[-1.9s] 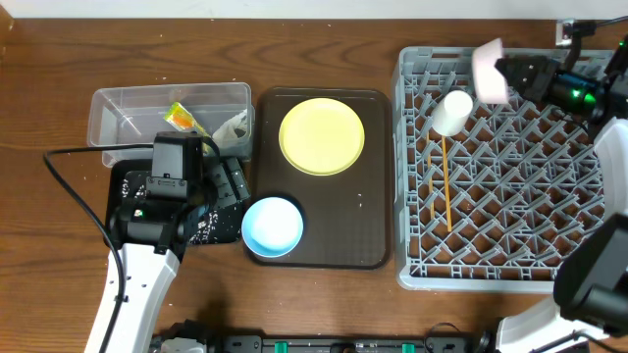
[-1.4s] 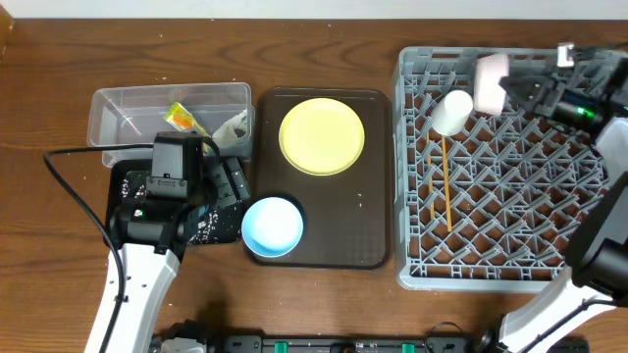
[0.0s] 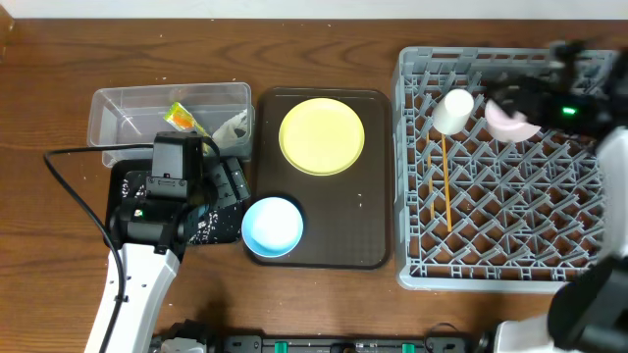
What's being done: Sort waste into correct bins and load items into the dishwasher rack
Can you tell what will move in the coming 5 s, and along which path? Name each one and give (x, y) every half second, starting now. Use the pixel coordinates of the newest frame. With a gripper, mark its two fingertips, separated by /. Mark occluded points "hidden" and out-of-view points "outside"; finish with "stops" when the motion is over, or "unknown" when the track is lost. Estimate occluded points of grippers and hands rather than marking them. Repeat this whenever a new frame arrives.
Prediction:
light blue bowl: (272, 227) (272, 227) (272, 227) (272, 227) (273, 227) (278, 228) (284, 224) (297, 188) (362, 155) (427, 136) (467, 156)
robot's left gripper: (198, 187)/(241, 173) (198, 187)/(241, 173) (176, 184)/(219, 166) (94, 229)/(126, 190) stops
robot's right gripper: (471, 91)/(494, 96) (325, 167)/(358, 144) (264, 225)/(287, 194) (237, 256)/(247, 238) (252, 256)/(256, 248) (269, 259)/(271, 256) (273, 254)/(273, 254) (285, 202)/(285, 202) (361, 149)/(361, 149) (436, 134)/(436, 134) (486, 154)/(486, 154)

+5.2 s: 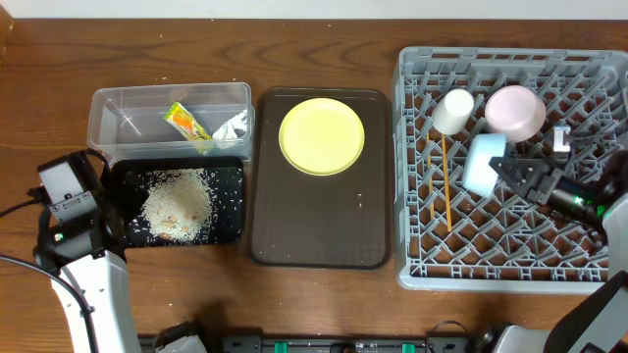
light blue bowl: (484, 164) (468, 172) (473, 174) (473, 174) (473, 174) (472, 174) (501, 174) (552, 179) (558, 173) (544, 156) (517, 151)
robot's right gripper: (493, 160)/(493, 160) (525, 167)/(526, 169) (499, 167)/(503, 172) (433, 148)/(449, 147) (477, 158)/(496, 161) (493, 175)/(508, 178) (502, 171)/(502, 171) (604, 185)/(604, 185) (605, 187)/(605, 187) (567, 158)/(567, 158) (533, 156)/(535, 155)

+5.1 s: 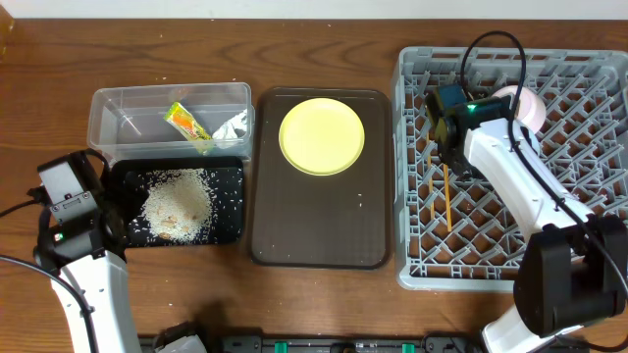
light blue bowl: (511, 150) hidden hidden hidden (481, 186) stops
yellow plate: (321, 136) (321, 136) (321, 136) (321, 136) (321, 136) (321, 136) (325, 139) (339, 148) (368, 121) (433, 77) (422, 79)
robot's right gripper: (529, 158)/(532, 157) (501, 175)/(514, 171) (463, 189)/(492, 179) (419, 179)/(451, 172) (345, 139)/(374, 135) (278, 160)/(300, 146) (296, 173)/(305, 166) (307, 174)/(307, 174) (318, 107)/(318, 107) (423, 61)/(423, 61) (417, 72)/(417, 72)

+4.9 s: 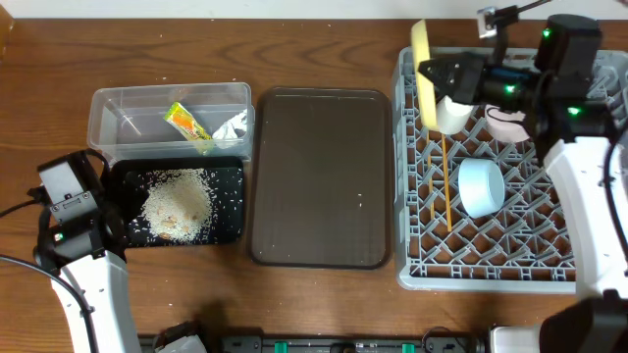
yellow plate: (424, 75) (413, 95) (423, 114) (419, 131) (415, 148) (412, 159) stops
robot's right gripper: (420, 69)/(420, 69) (412, 89)/(412, 89) (427, 91)/(428, 92) (430, 95)/(447, 102) (461, 108)/(490, 117) (492, 144)/(546, 162) (494, 145)/(548, 163) (510, 152)/(570, 170) (501, 191)/(557, 200) (460, 201)/(514, 199) (457, 203)/(512, 198)

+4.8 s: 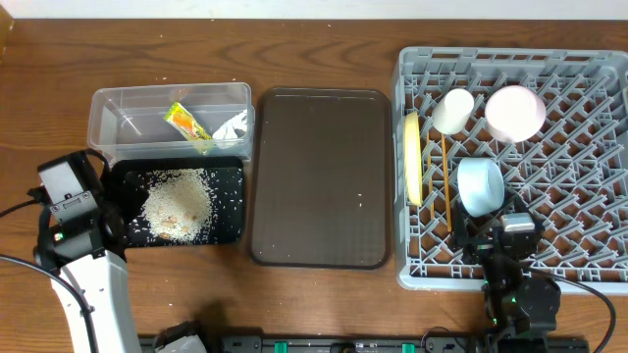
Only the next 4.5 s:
robot's left gripper: (92, 230)/(125, 190) (92, 230)/(125, 190) (97, 223)/(131, 185) (140, 210)/(187, 187) (153, 238)/(196, 221) (171, 195)/(210, 188) (179, 203)/(224, 199) stops

